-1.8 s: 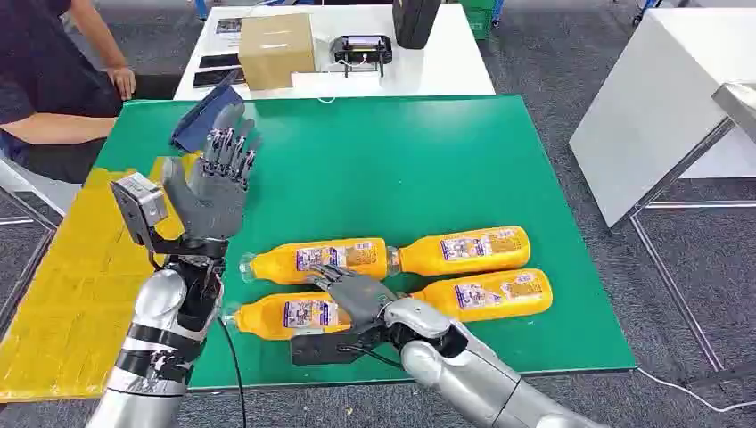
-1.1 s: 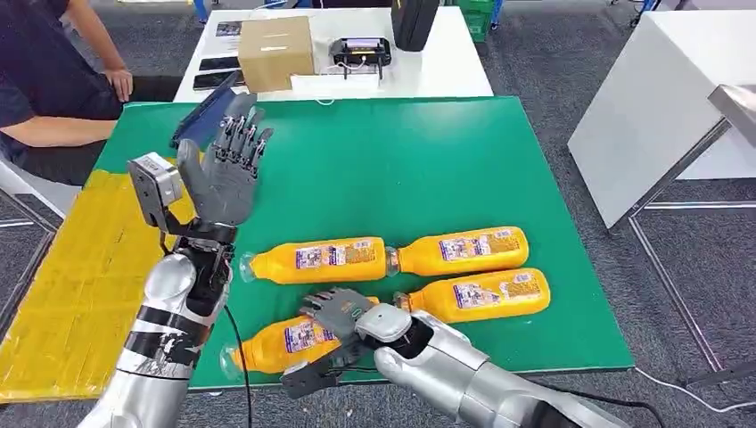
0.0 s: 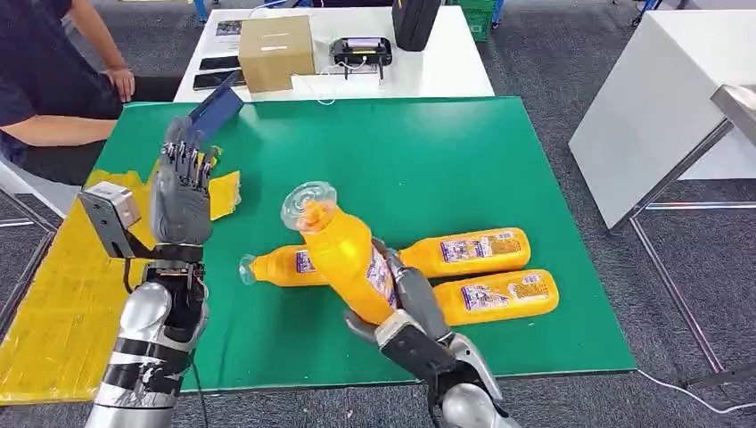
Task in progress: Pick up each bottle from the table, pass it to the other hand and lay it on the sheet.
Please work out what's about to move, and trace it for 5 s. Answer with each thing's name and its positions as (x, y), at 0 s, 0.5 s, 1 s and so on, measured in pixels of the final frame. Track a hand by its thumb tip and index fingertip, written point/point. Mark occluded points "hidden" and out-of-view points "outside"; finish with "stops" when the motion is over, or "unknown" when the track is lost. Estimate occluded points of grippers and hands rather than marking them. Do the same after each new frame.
orange juice bottle: (346, 257) (385, 240) (368, 216) (337, 216) (309, 233) (294, 249) (290, 256) (264, 233) (172, 189) (169, 214) (178, 242)
left robot hand: (161, 166)/(181, 118) (213, 187)/(250, 132) (261, 222)/(270, 136) (284, 241)/(282, 138) (286, 246)/(285, 140) (287, 248)/(296, 168) (291, 252)/(291, 195) (288, 235)/(265, 184) (234, 202)/(218, 154) (230, 225)/(226, 182) (234, 249)/(236, 210)
right robot hand: (347, 316)/(376, 242) (371, 299)/(419, 236) (368, 278)/(400, 208) (352, 279)/(366, 204) (331, 296)/(336, 220) (319, 310)/(319, 234) (317, 314)/(314, 241) (352, 282)/(364, 216) (393, 269)/(415, 194) (397, 267)/(416, 192) (380, 270)/(393, 200)

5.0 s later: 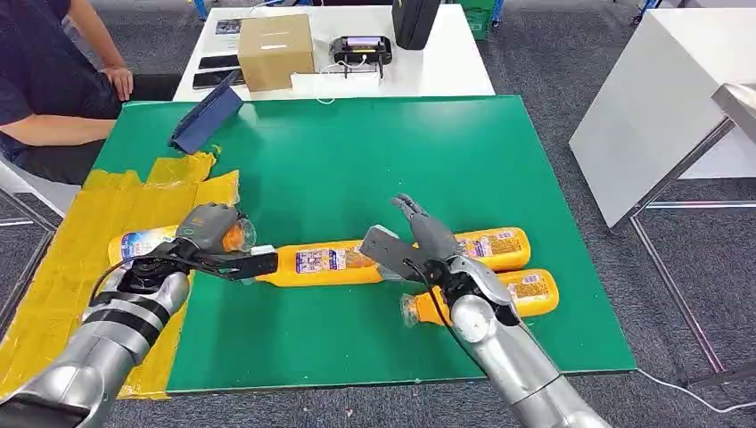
orange juice bottle: (178, 242) (185, 239) (189, 239) (179, 237) (120, 203) (85, 144) (126, 124) (150, 126) stops
orange juice bottle: (317, 262) (318, 273) (319, 279) (320, 279) (322, 279) (339, 241) (374, 187) (368, 180) (330, 201) (299, 214) (278, 218)
orange juice bottle: (461, 252) (465, 252) (468, 252) (468, 252) (469, 252) (490, 251) (503, 249) stops
left robot hand: (234, 249)/(236, 210) (252, 251)/(264, 214) (270, 241)/(288, 200) (289, 216)/(304, 171) (300, 196)/(308, 159) (259, 174)/(246, 137) (240, 173)/(208, 127) (263, 194)/(232, 135) (291, 218)/(270, 148) (304, 233)/(290, 161) (294, 238)/(282, 173)
right robot hand: (380, 270)/(393, 200) (357, 275)/(363, 208) (338, 288)/(339, 229) (332, 302)/(331, 253) (335, 301)/(335, 255) (350, 275)/(365, 230) (378, 245)/(406, 192) (376, 245)/(399, 184) (351, 261)/(362, 195) (329, 272)/(330, 204) (310, 277)/(309, 209)
human hand on the left: outside outside (103, 119)/(114, 132) (142, 197)/(131, 215) (98, 182)/(87, 208) (95, 156)/(103, 183) (133, 150)/(146, 168) (141, 144)/(153, 165) (136, 136)/(151, 163) stops

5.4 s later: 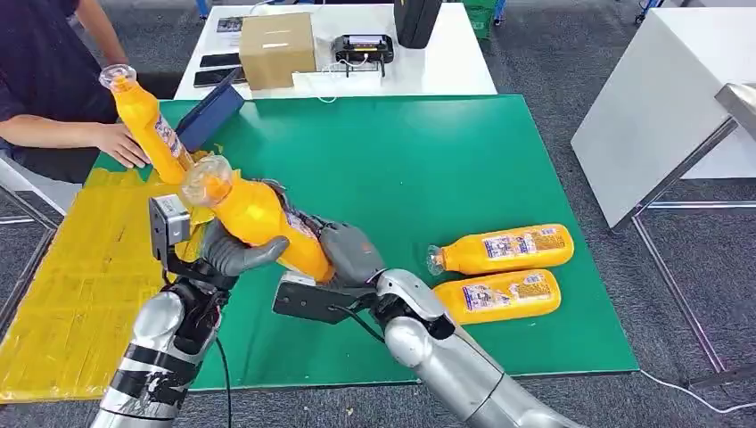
orange juice bottle: (261, 221) (236, 237) (150, 280) (143, 291) (152, 293) (152, 290) (102, 227) (74, 147) (92, 127) (110, 132) (110, 129)
orange juice bottle: (483, 297) (483, 297) (483, 297) (483, 297) (483, 297) (483, 297) (483, 297) (481, 304) (466, 312) (435, 305) (421, 222)
left robot hand: (286, 241)/(276, 183) (268, 258)/(259, 207) (187, 298)/(189, 253) (169, 317)/(185, 265) (187, 305)/(202, 248) (183, 260)/(200, 197) (178, 254)/(198, 186) (180, 240)/(204, 170) (186, 229)/(215, 161) (189, 241)/(220, 175) (232, 257)/(254, 168)
right robot hand: (295, 281)/(292, 213) (337, 297)/(338, 221) (428, 305)/(433, 216) (454, 313)/(461, 226) (520, 341)/(528, 261) (532, 324)/(549, 264) (509, 318)/(525, 260) (492, 329)/(497, 274) (484, 337)/(481, 288) (458, 335)/(457, 288) (411, 275)/(452, 223)
human hand on the left: (134, 131)/(150, 162) (133, 131)/(150, 162) (132, 130)/(149, 162) (132, 130)/(149, 162) (111, 129)/(119, 147) (130, 239)/(108, 270) (73, 197)/(75, 224) (61, 148)/(86, 178) (101, 145)/(115, 161) (80, 116)/(87, 130) (94, 135)/(100, 154)

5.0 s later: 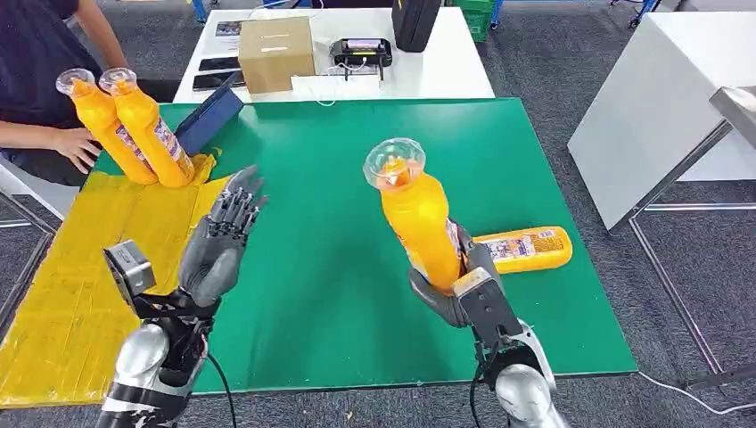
orange juice bottle: (421, 222) (363, 213) (308, 238) (281, 256) (282, 250) (282, 244) (235, 251) (188, 259) (170, 262) (171, 262) (147, 250)
left robot hand: (232, 257)/(254, 168) (300, 282)/(301, 170) (309, 291)/(306, 169) (296, 292)/(298, 176) (294, 284)/(295, 195) (291, 275)/(293, 214) (258, 277)/(261, 226) (226, 278)/(229, 239) (220, 277)/(227, 239) (232, 274)/(245, 230) (244, 269)/(262, 223)
right robot hand: (411, 275)/(452, 223) (369, 269)/(395, 210) (335, 292)/(336, 222) (324, 308)/(318, 232) (338, 310)/(338, 230) (351, 312)/(359, 228) (411, 300)/(426, 223) (472, 288)/(492, 218) (508, 279)/(532, 218) (528, 270)/(553, 220) (540, 263)/(565, 221)
human hand on the left: (94, 135)/(100, 154) (96, 134)/(100, 152) (94, 132)/(99, 150) (92, 131)/(99, 149) (93, 131)/(100, 148) (93, 130)/(100, 148) (94, 131)/(100, 148) (94, 131)/(100, 149) (105, 158)/(102, 181) (123, 201)/(106, 233) (110, 222)/(94, 263)

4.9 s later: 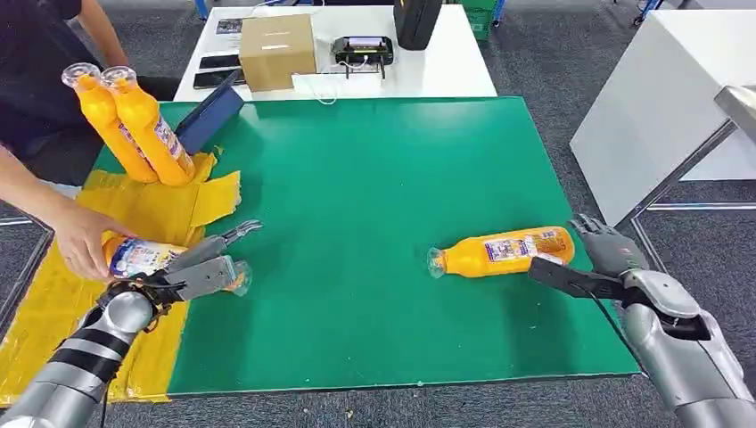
orange juice bottle: (172, 262) (65, 196) (49, 125) (79, 132) stops
orange juice bottle: (502, 252) (501, 253) (496, 258) (479, 254) (430, 226) (387, 213) (343, 232) (302, 259) (294, 266) stops
left robot hand: (242, 271)/(260, 223) (252, 262)/(270, 218) (259, 253)/(280, 207) (270, 246)/(292, 198) (270, 253)/(296, 193) (292, 266)/(305, 184) (325, 284)/(315, 173) (320, 289)/(311, 171) (310, 289)/(305, 188) (305, 286)/(304, 225) (306, 287)/(304, 225)
right robot hand: (543, 264)/(571, 221) (522, 265)/(540, 223) (495, 276)/(499, 232) (480, 277)/(484, 237) (428, 265)/(449, 220) (383, 263)/(415, 214) (352, 284)/(371, 222) (332, 303)/(329, 229) (323, 307)/(322, 235) (319, 308)/(318, 235) (316, 311)/(316, 234)
human hand on the left: (137, 236)/(109, 275) (34, 173)/(57, 216) (57, 152)/(81, 177) (85, 166)/(100, 187) outside outside outside outside outside outside outside

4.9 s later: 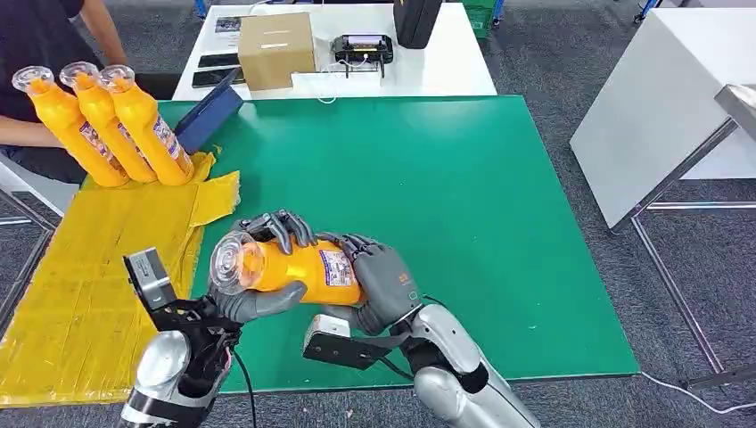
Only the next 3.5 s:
orange juice bottle: (291, 268) (292, 273) (286, 262) (236, 239) (173, 223) (175, 246) stops
left robot hand: (305, 286)/(304, 225) (309, 288)/(308, 227) (317, 277)/(307, 229) (281, 264)/(276, 219) (226, 258)/(236, 211) (221, 271)/(236, 239) (216, 269)/(232, 233) (217, 241)/(232, 187)
right robot hand: (319, 309)/(317, 235) (305, 319)/(314, 231) (302, 324)/(314, 238) (311, 332)/(322, 243) (326, 339)/(333, 245) (329, 332)/(335, 240) (337, 328)/(342, 236) (373, 324)/(379, 228)
human hand on the left: outside outside outside outside outside outside (75, 154)/(85, 178) (83, 171)/(71, 203)

